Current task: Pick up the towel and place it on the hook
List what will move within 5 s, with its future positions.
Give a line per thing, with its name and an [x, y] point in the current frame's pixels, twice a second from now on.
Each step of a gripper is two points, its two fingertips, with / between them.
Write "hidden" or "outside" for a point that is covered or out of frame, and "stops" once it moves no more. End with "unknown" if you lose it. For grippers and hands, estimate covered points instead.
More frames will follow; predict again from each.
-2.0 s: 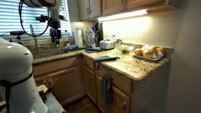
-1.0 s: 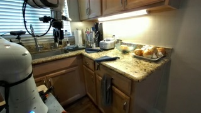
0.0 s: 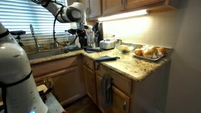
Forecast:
dark blue towel: [106, 59] [106, 59] [106, 59] [106, 59] [106, 59] [106, 59] [106, 59] [106, 59] [104, 57] [100, 55] [91, 55]
gripper: [86, 50]/[82, 48] [88, 50]/[85, 48] [91, 51]/[88, 48] [99, 53]/[97, 50] [106, 56]/[104, 53] [110, 58]/[107, 55] [112, 60]/[109, 56] [112, 60]/[110, 58] [111, 58]/[111, 57] [105, 52]/[105, 51] [94, 50]/[93, 50]

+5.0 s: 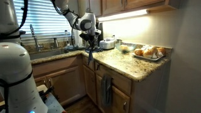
dark blue towel: [91, 55] [86, 56] [86, 57] [83, 61] [80, 66] [79, 69] [79, 71] [80, 74] [82, 74] [85, 76] [88, 77]
gripper: [94, 50]/[93, 50] [88, 53]/[87, 52] [87, 53]/[87, 52] [85, 55]/[85, 55] [82, 61]/[82, 60] [82, 64]/[82, 64] [83, 66]/[82, 66] [84, 69]/[83, 68] [85, 70]/[85, 70] [87, 71]/[87, 70] [89, 72]/[89, 72]

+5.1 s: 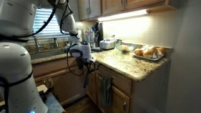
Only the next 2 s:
dark blue towel: [88, 77] [89, 79] [90, 81] [97, 81] [98, 81]
gripper: [90, 73]/[89, 72] [91, 74]/[91, 74] [92, 77]/[91, 76] [92, 79]/[90, 76] [86, 80]/[83, 75]

